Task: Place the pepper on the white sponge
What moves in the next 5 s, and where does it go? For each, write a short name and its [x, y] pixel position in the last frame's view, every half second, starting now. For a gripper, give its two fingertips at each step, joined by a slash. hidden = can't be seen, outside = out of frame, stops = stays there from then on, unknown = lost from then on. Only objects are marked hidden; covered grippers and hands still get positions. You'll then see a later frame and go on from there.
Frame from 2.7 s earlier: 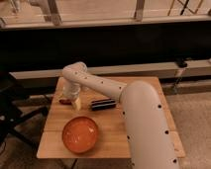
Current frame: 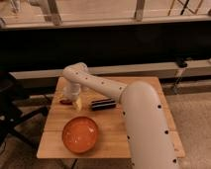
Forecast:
robot's right gripper: [78, 112]/[60, 103] [79, 112]/[61, 103] [79, 112]/[61, 103] [79, 111]/[61, 102] [79, 111]/[62, 100] [78, 110]/[63, 98] [78, 109]/[64, 97] [77, 109]/[64, 97] [76, 109]/[65, 95] [76, 109]/[66, 95] [76, 108]/[66, 95]

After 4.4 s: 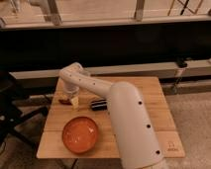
dark red chili pepper: [68, 102] [68, 102] [68, 102] [68, 102] [68, 102] [68, 102] [67, 102] [66, 102] [66, 101] [68, 99] [69, 96]
robot's right gripper: [76, 108]/[66, 95] [76, 108]/[66, 95] [76, 109]/[66, 95] [75, 109]/[65, 95] [74, 109]/[64, 96] [74, 109]/[64, 96] [71, 105]/[67, 100] [69, 103]/[68, 102] [69, 102]/[69, 101] [71, 100]/[70, 99] [72, 97]/[71, 96]

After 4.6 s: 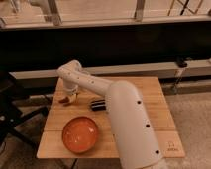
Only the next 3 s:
dark red chili pepper: [68, 98] [69, 96] [71, 93] [73, 91] [75, 89] [79, 88] [82, 87]
robot's right gripper: [71, 99]/[70, 99] [72, 96]/[72, 96] [74, 94]/[73, 93] [76, 92]/[75, 91] [79, 91]/[78, 90] [82, 90]/[82, 89] [87, 87]/[87, 87]

